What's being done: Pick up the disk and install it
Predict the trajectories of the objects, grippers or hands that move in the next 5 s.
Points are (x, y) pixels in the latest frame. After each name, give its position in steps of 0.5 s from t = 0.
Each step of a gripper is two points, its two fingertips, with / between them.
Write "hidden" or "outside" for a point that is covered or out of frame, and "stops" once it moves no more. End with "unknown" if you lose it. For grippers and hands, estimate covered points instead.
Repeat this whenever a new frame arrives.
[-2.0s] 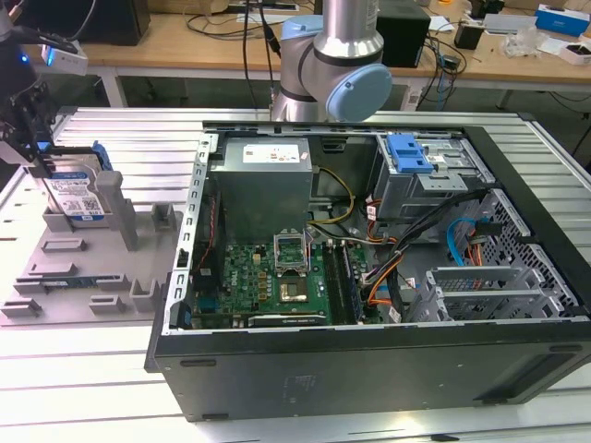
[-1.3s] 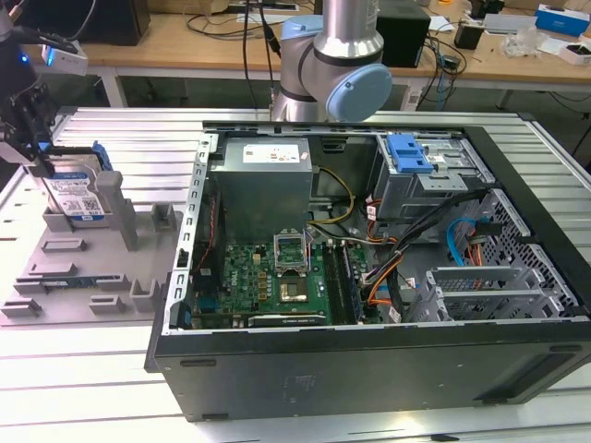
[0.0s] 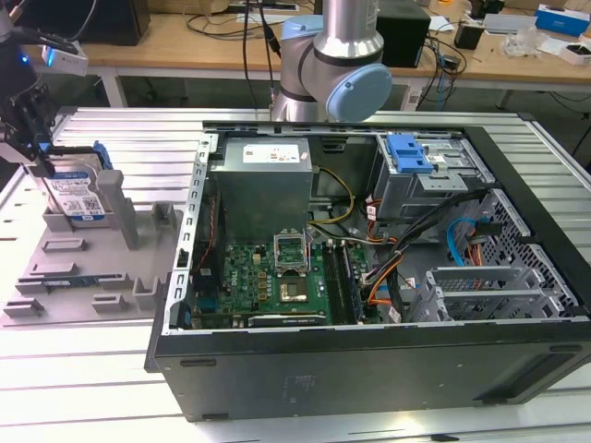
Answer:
hard disk in blue caddy: (78, 187) (77, 186) (74, 178) (70, 172) (66, 164) (63, 157) (59, 146) (55, 136) (51, 126) (45, 111) (40, 95)
gripper: (49, 174)/(43, 187) (49, 174)/(43, 186) (43, 163)/(36, 175) (40, 157)/(33, 169) (36, 150)/(30, 163) (32, 142)/(25, 154) (26, 131)/(19, 144) (20, 118)/(12, 130) (14, 106)/(5, 118) (7, 93)/outside outside

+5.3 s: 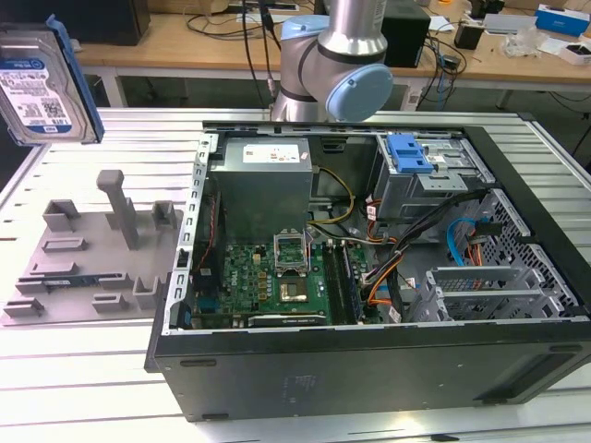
hard disk in blue caddy: (37, 86) (32, 74) (29, 64) (26, 55) (30, 57) (34, 59) (38, 60) (42, 62) (48, 66) (54, 70) (60, 74)
gripper: outside outside outside outside outside outside outside outside outside (4, 44)/outside (9, 48)/outside

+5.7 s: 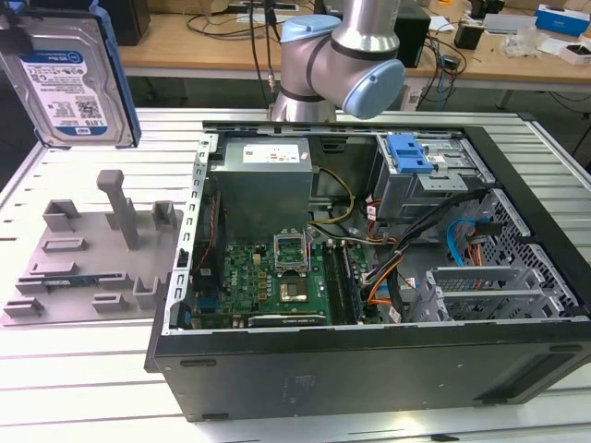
hard disk in blue caddy: (69, 80) (78, 83) (89, 87) (100, 90) (113, 95) (128, 99) (145, 104) (163, 109) (180, 113) (189, 119) (197, 126)
gripper: (22, 54)/(13, 68) (34, 57)/(25, 71) (45, 59)/(37, 74) (56, 62)/(48, 77) (68, 65)/(60, 80) (83, 69)/(76, 85) (98, 73)/(92, 89) (120, 77)/(115, 93) (140, 81)/(136, 98) (152, 89)/(148, 106) (161, 95)/(157, 113)

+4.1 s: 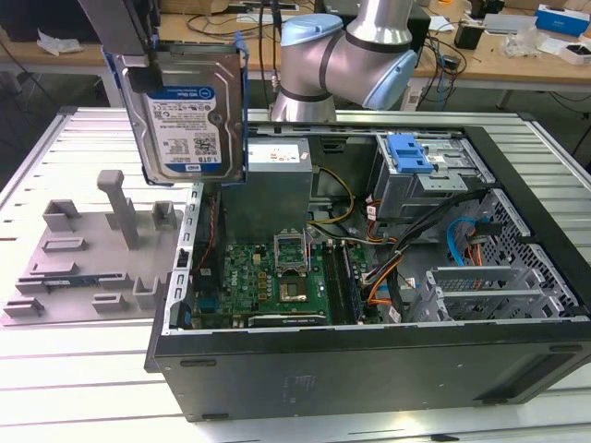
hard disk in blue caddy: (184, 114) (191, 121) (200, 126) (219, 130) (234, 134) (246, 140) (258, 146) (270, 151) (283, 157) (300, 166) (319, 174)
gripper: (144, 83)/(140, 99) (153, 90)/(149, 108) (163, 96)/(160, 114) (182, 99)/(180, 118) (197, 102)/(196, 121) (208, 107)/(207, 126) (220, 113)/(220, 134) (231, 118)/(232, 139) (244, 124)/(245, 145) (258, 131)/(260, 153) (278, 140)/(282, 164)

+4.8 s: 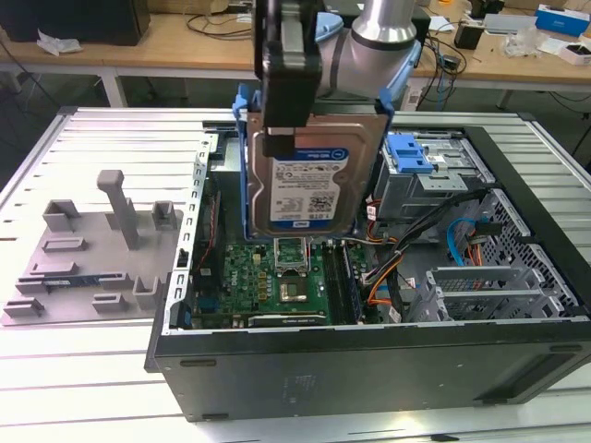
hard disk in blue caddy: (310, 171) (332, 178) (364, 181) (379, 184) (386, 186) (389, 183) (393, 180) (397, 179) (402, 179) (406, 180) (410, 180)
gripper: (269, 136)/(272, 160) (292, 143)/(296, 167) (331, 145)/(338, 169) (348, 150)/(354, 173) (353, 150)/(360, 172) (360, 143)/(368, 164) (362, 142)/(369, 163) (375, 142)/(383, 163) stops

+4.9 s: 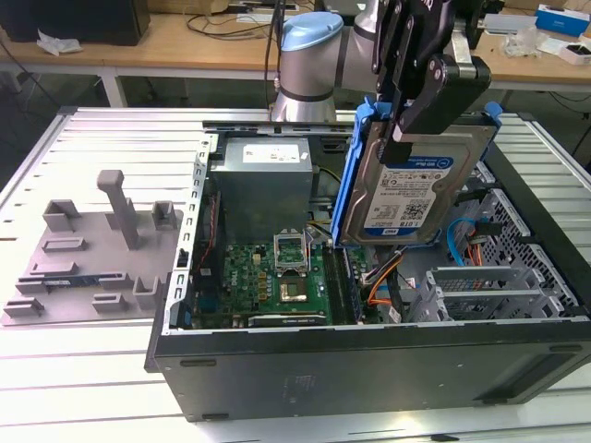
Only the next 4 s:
hard disk in blue caddy: (410, 180) (410, 180) (410, 180) (413, 181) (419, 184) (433, 187) (450, 190) (467, 193) (483, 196)
gripper: (378, 143)/(387, 163) (378, 143)/(387, 163) (378, 143)/(387, 163) (380, 143)/(389, 164) (387, 148)/(396, 169) (392, 153)/(402, 175) (419, 154)/(431, 176) (438, 155)/(451, 177) (454, 157)/(467, 179)

